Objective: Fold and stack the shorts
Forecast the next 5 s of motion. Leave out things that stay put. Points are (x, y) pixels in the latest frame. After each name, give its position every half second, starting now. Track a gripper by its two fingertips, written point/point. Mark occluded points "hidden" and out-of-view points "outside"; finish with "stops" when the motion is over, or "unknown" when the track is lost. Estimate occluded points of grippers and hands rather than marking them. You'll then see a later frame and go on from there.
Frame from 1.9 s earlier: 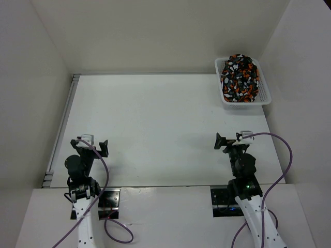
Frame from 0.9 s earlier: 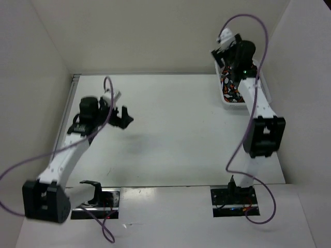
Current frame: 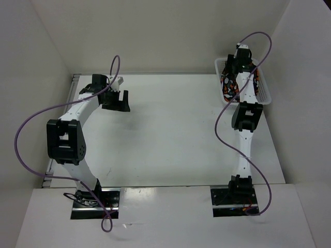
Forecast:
orange camouflage shorts: (240, 79) (240, 72) (212, 57) (168, 65) (151, 104) (149, 104) (148, 104) (148, 104) (149, 104) (148, 101) (155, 103)
robot's left gripper: (117, 109)/(130, 110) (115, 107)/(129, 109) (100, 99)/(115, 101) (82, 103)/(99, 104) (84, 105)/(101, 106) (91, 113)/(107, 113) (93, 118)/(108, 118) (103, 126)/(118, 128) (112, 122)/(123, 124) (121, 120)/(121, 120) (114, 105)/(114, 105)
robot's right gripper: (227, 70)/(235, 71) (226, 69)/(226, 69) (228, 6)/(228, 6) (157, 36)/(157, 36) (160, 99)/(177, 96) (168, 121)/(181, 112) (166, 127)/(176, 118) (174, 122)/(185, 110) (177, 135)/(185, 123) (177, 121)/(177, 121) (181, 75)/(181, 75)

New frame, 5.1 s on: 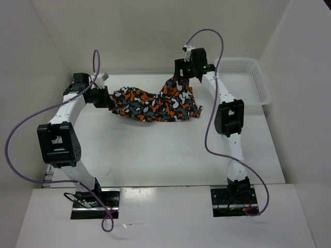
orange camouflage shorts: (157, 103) (156, 105) (156, 105) (153, 97) (144, 56) (150, 103) (149, 115) (149, 114) (146, 104) (145, 108) (135, 76)
robot's left gripper: (115, 106)/(115, 106) (113, 113)/(113, 113) (112, 114)/(112, 114) (112, 114)/(112, 114) (98, 58)/(98, 58) (115, 138)/(115, 138) (114, 141)/(117, 141) (115, 141)/(116, 141) (102, 116)/(103, 116) (105, 124)/(105, 124) (93, 63)/(94, 63)
robot's right gripper: (174, 77)/(186, 74) (183, 98)/(193, 96) (179, 123)/(189, 120) (180, 114)/(180, 114) (181, 55)/(181, 55) (188, 117)/(191, 115) (188, 128)/(198, 123) (186, 125)/(192, 123) (184, 97)/(184, 97) (191, 107)/(191, 107) (189, 47)/(189, 47)

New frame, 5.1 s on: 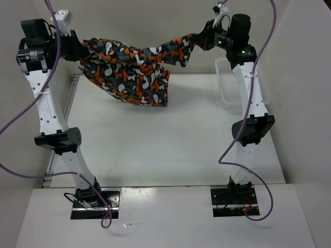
orange camouflage shorts: (132, 69) (141, 91) (150, 121) (151, 133) (151, 133) (148, 128) (158, 117) (158, 117) (158, 119) (159, 128) (160, 132)
robot's left gripper: (89, 52)/(89, 52) (105, 98)/(105, 98) (105, 157)/(107, 157) (96, 157)/(104, 158) (97, 126)/(106, 126) (99, 121)/(99, 121) (111, 91)/(118, 93) (107, 106)/(116, 107) (108, 143)/(122, 142) (108, 156)/(112, 156) (101, 142)/(117, 143)
robot's right gripper: (191, 40)/(191, 40) (196, 66)/(196, 66) (197, 137)/(197, 137) (209, 156)/(210, 140) (190, 129)/(193, 114) (197, 142)/(198, 132) (193, 137)/(196, 126) (171, 85)/(180, 79) (179, 103)/(188, 99) (189, 114)/(189, 114) (171, 99)/(180, 93)

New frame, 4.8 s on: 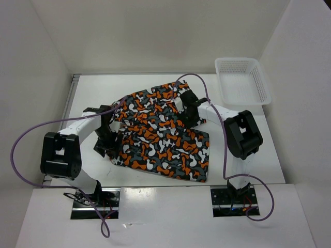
orange camouflage shorts: (160, 132) (160, 132) (160, 132) (160, 133) (170, 139) (170, 144) (169, 143) (169, 142) (167, 140) (167, 141) (168, 144)
robot's left gripper: (105, 157)/(117, 158) (99, 110)/(114, 109) (102, 112)/(116, 111) (109, 113)/(115, 113) (127, 133)/(127, 133) (121, 141)/(121, 141) (119, 142)/(119, 142) (119, 139)/(119, 139) (119, 131)/(119, 131) (119, 132)/(119, 132) (118, 134)/(118, 134)
robot's right gripper: (187, 128)/(190, 125) (166, 69)/(177, 65) (172, 85)/(184, 83) (174, 81)/(186, 79) (174, 87)/(183, 85) (178, 97)/(179, 96) (171, 92)/(182, 90) (174, 92)/(174, 92) (172, 91)/(182, 88) (174, 92)/(175, 92) (182, 108)/(182, 108)

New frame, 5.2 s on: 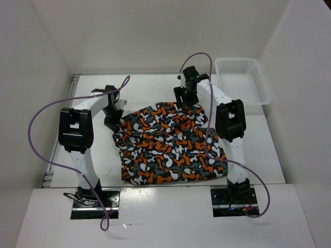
orange camouflage shorts: (168, 145) (168, 145) (166, 143) (163, 138) (163, 136) (166, 140) (169, 144) (162, 132) (152, 126) (147, 141) (143, 149)
robot's left gripper: (117, 133)/(117, 133) (117, 132)/(117, 132) (118, 132)/(118, 132) (116, 108)/(116, 108) (122, 117)/(122, 117) (132, 135)/(132, 135) (132, 134)/(132, 134) (120, 108)/(120, 108) (112, 101)/(112, 101) (102, 119)/(102, 119) (96, 129)/(100, 129)
robot's right gripper: (178, 109)/(188, 107) (180, 102)/(191, 100) (186, 102)/(186, 102) (185, 95)/(197, 92) (189, 90)/(201, 89) (182, 90)/(193, 89) (177, 92)/(179, 92) (186, 84)/(186, 84) (188, 68)/(188, 68) (180, 127)/(180, 127) (178, 145)/(178, 143)

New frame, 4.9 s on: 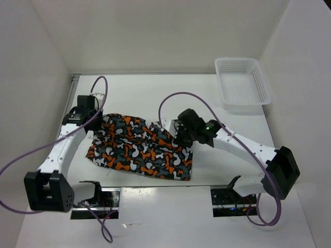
orange camouflage shorts: (143, 148) (143, 153) (143, 155) (143, 152) (146, 137) (158, 111) (159, 111) (159, 111) (159, 111) (159, 110) (158, 108)
robot's left gripper: (98, 126)/(99, 126) (91, 152)/(98, 153) (79, 152)/(99, 153) (90, 155)/(105, 157) (102, 131)/(115, 134) (114, 105)/(128, 109) (108, 121)/(123, 125) (110, 123)/(123, 126) (115, 119)/(128, 122) (122, 123)/(123, 123) (118, 115)/(118, 115)
robot's right gripper: (179, 143)/(179, 142) (185, 164)/(183, 151) (176, 148)/(178, 140) (179, 150)/(179, 149) (183, 127)/(183, 126) (179, 103)/(183, 100) (198, 110)/(204, 109) (202, 120)/(207, 121) (201, 122)/(206, 123) (206, 123)/(206, 123) (204, 115)/(204, 115)

